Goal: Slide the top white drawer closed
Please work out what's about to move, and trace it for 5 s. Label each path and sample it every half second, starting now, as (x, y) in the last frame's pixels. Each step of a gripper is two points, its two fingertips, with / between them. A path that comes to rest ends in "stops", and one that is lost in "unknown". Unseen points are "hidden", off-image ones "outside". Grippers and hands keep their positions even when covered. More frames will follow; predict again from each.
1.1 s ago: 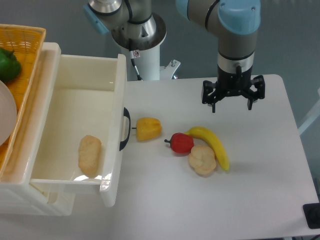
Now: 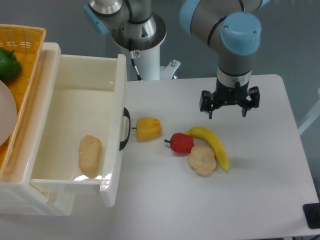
white drawer with black handle: (82, 128) (82, 128) (82, 128) (82, 128) (82, 128) (82, 128) (82, 128) (82, 128) (78, 127) (70, 127) (61, 126)
oblong bread roll: (90, 155) (90, 155) (90, 155) (90, 155) (90, 155) (90, 155) (90, 155) (90, 155) (87, 155) (78, 155) (69, 154)
gripper: (241, 115)/(210, 117) (231, 121)/(203, 128) (208, 136)/(180, 141) (191, 145)/(164, 148) (180, 147)/(153, 150) (172, 149)/(145, 150) (169, 150)/(141, 150) (166, 149)/(138, 150) (163, 150)/(135, 150) (157, 149)/(128, 148) (148, 149)/(119, 148)

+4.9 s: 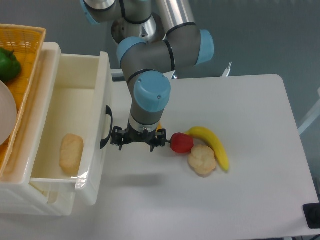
white drawer with black handle: (63, 127) (54, 125) (46, 125) (39, 124) (34, 124) (31, 124) (29, 124) (27, 124) stops
oblong bread roll: (71, 154) (62, 154) (53, 154) (47, 154) hidden hidden hidden hidden hidden hidden hidden
gripper: (150, 149)/(120, 148) (142, 149)/(113, 148) (133, 150)/(104, 148) (128, 150)/(98, 147) (124, 149)/(94, 145) (121, 149)/(91, 145) (120, 149)/(90, 145) (119, 148)/(89, 145) (117, 147)/(87, 143) (117, 146)/(87, 143) (135, 146)/(105, 143)

